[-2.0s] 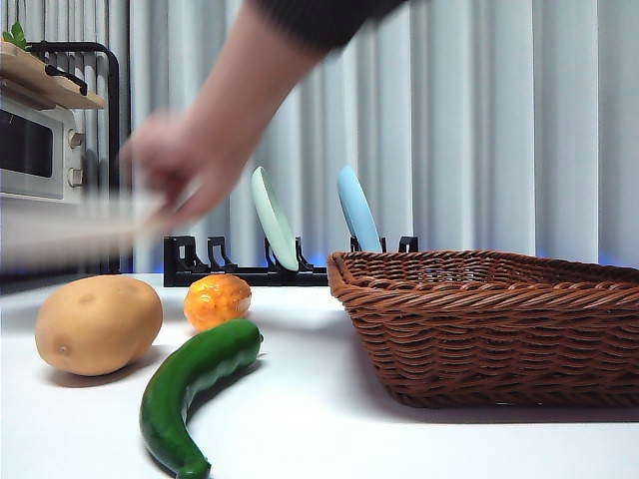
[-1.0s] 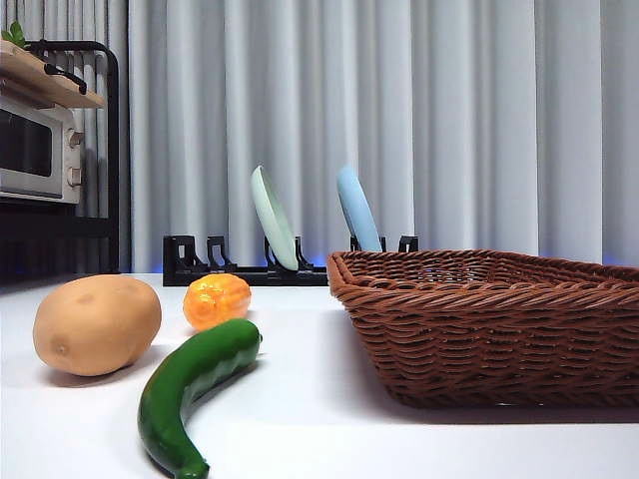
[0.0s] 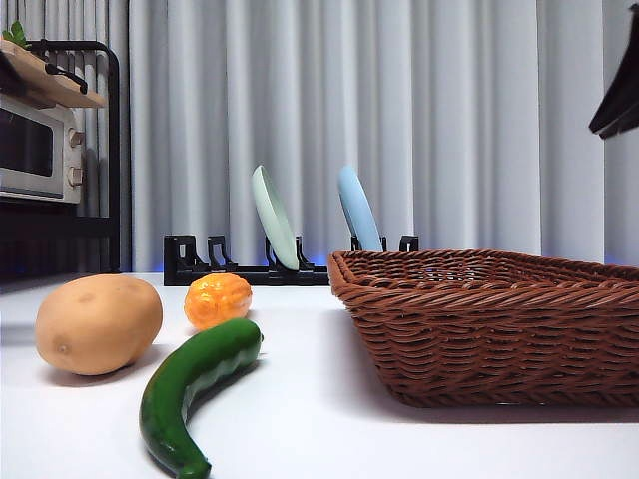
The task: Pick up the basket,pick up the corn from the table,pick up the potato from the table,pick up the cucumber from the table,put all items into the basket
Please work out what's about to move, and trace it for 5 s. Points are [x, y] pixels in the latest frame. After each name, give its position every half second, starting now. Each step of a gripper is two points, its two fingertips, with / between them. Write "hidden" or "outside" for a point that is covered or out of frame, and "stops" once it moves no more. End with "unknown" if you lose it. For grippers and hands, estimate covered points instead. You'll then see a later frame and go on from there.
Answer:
brown wicker basket: [509, 324] [509, 324] [512, 324] [518, 322] [519, 317] [519, 315] [515, 311] [431, 219] [399, 185] [409, 218] [425, 230]
orange-yellow corn cob: [218, 302] [218, 302] [218, 302] [218, 302] [218, 302] [224, 301] [230, 200] [358, 71] hidden [367, 224] [375, 225]
left gripper: [20, 95]/[26, 89] [43, 118]/[77, 92] [69, 146]/[119, 106] [104, 190]/[160, 157] [165, 285]/[234, 271] [205, 287]/[255, 289] [200, 182]/[254, 184] [339, 60]/[392, 52] [334, 160]/[379, 155] [108, 45]/[187, 53] [40, 163]/[147, 161]
right gripper: [591, 130]/[602, 137] [565, 185]/[618, 213] [563, 264]/[606, 282] [564, 290]/[578, 296] [562, 286]/[576, 293] [560, 284]/[574, 290] [558, 280]/[572, 287] [478, 180]/[491, 186] [451, 140]/[464, 146] [458, 176]/[471, 182] [470, 193]/[483, 198]

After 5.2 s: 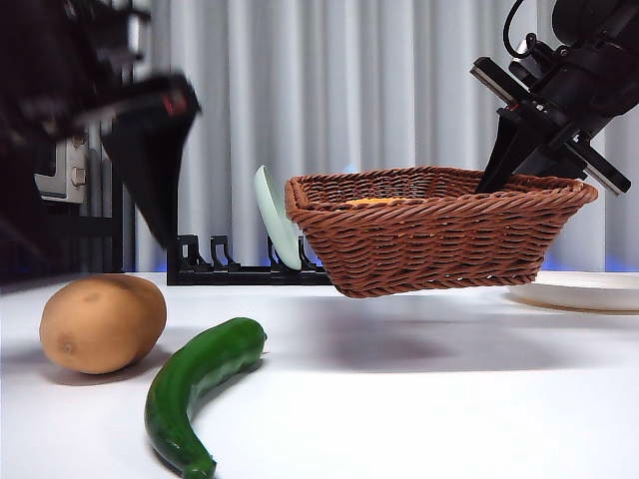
brown wicker basket: [433, 229] [431, 225] [389, 226] [356, 228] [358, 228] [433, 224] [448, 222] [446, 220] [446, 220] [372, 228] [345, 224]
orange-yellow corn cob: [379, 227] [376, 220] [332, 216] hidden hidden [375, 221] [390, 221] [391, 220] [391, 220] hidden hidden
tan potato: [99, 324] [105, 318] [211, 12] [307, 147] [327, 189] [392, 196] [410, 196] [415, 196] [415, 196] [338, 193] [320, 189]
green cucumber: [192, 387] [192, 387] [192, 387] [192, 387] [192, 387] [192, 387] [192, 387] [189, 386] [181, 276] [240, 49] hidden
left gripper: [52, 261]/[168, 249] [60, 321]/[160, 327] outside [274, 160]/[352, 143] [279, 186]/[365, 160] [51, 3]/[142, 12] [106, 194]/[220, 178] [149, 371]/[246, 376] [177, 269]/[227, 281] outside outside
right gripper: [476, 195]/[489, 200] [474, 189]/[487, 195] [438, 184]/[451, 190] [410, 179]/[424, 185] [411, 181]/[425, 187] [476, 188]/[489, 194] [489, 190]/[502, 196] [487, 191]/[500, 197] [487, 191]/[500, 197] [421, 182]/[435, 188] [400, 179]/[414, 185]

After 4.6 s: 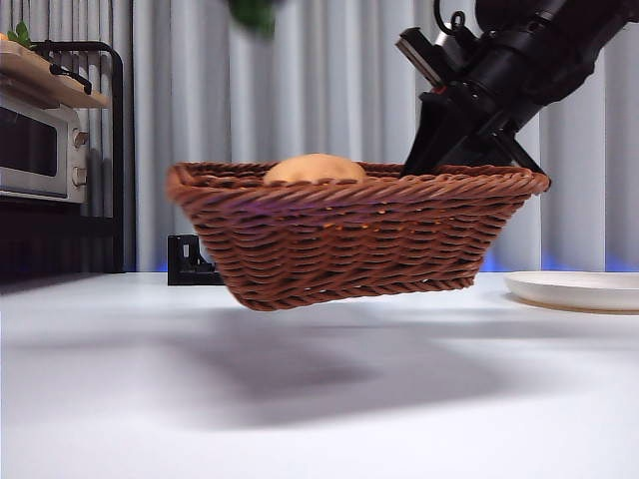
brown wicker basket: [349, 231] [343, 222] [338, 235] [334, 307] stops
orange-yellow corn cob: hidden hidden [277, 221] [280, 293] stops
tan potato: [315, 192] [321, 188] [328, 204] [334, 276] stops
right gripper: [401, 180]/[415, 186] [400, 179]/[414, 185] [401, 198]/[415, 203] [402, 262]/[436, 280] [458, 164]/[499, 185] outside [634, 25]/[637, 32] outside outside outside outside

